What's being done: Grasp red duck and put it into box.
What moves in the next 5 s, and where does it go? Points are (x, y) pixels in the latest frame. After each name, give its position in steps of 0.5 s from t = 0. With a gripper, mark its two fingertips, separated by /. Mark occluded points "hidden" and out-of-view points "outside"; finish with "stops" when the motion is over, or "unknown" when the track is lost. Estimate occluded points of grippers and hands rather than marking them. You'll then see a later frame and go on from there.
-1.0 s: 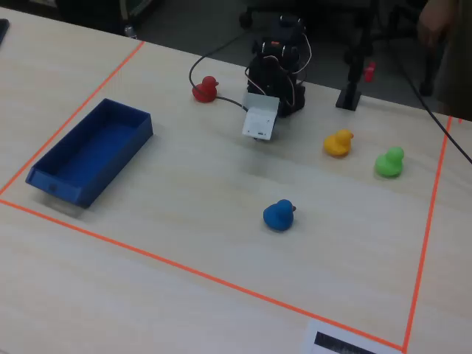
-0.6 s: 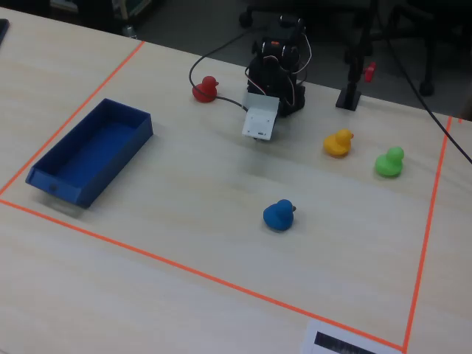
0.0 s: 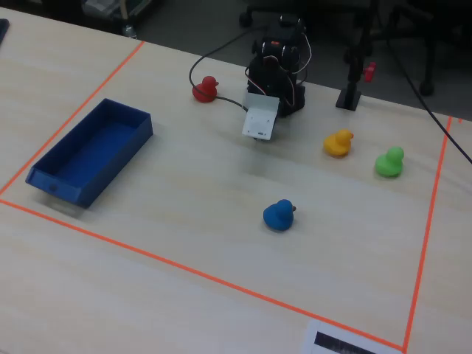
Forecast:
gripper: (258, 141)/(259, 141) (258, 141)/(259, 141) (258, 141)/(259, 141) (258, 141)/(259, 141) (258, 141)/(259, 141) (257, 141)/(259, 141) (227, 132)/(227, 132) (152, 60)/(153, 62) (194, 32)/(187, 49) (203, 48)/(196, 66) (222, 72)/(216, 87)

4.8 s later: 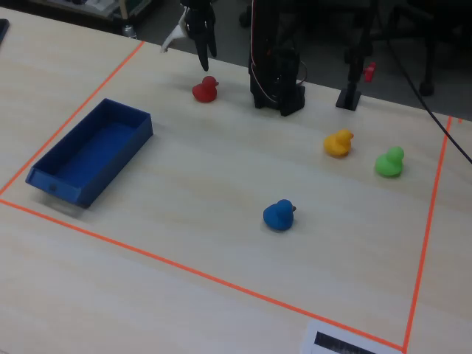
red rubber duck: (206, 90) (206, 90) (205, 90) (204, 89) (201, 89) (192, 85) (163, 74) (125, 97) (108, 123) (104, 143) (105, 147)
gripper: (217, 60)/(210, 75) (214, 84)/(211, 103) (215, 85)/(213, 99) (214, 87)/(213, 97) (206, 89)/(206, 99) (204, 89)/(205, 92) (164, 64)/(164, 67) (121, 92)/(121, 94) (116, 128)/(116, 130) (104, 128)/(105, 142) (92, 95)/(89, 98)

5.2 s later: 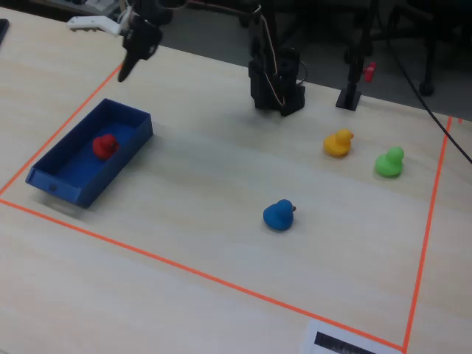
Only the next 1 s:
gripper: (123, 83)/(123, 83) (245, 125)/(245, 125) (255, 138)/(255, 138)

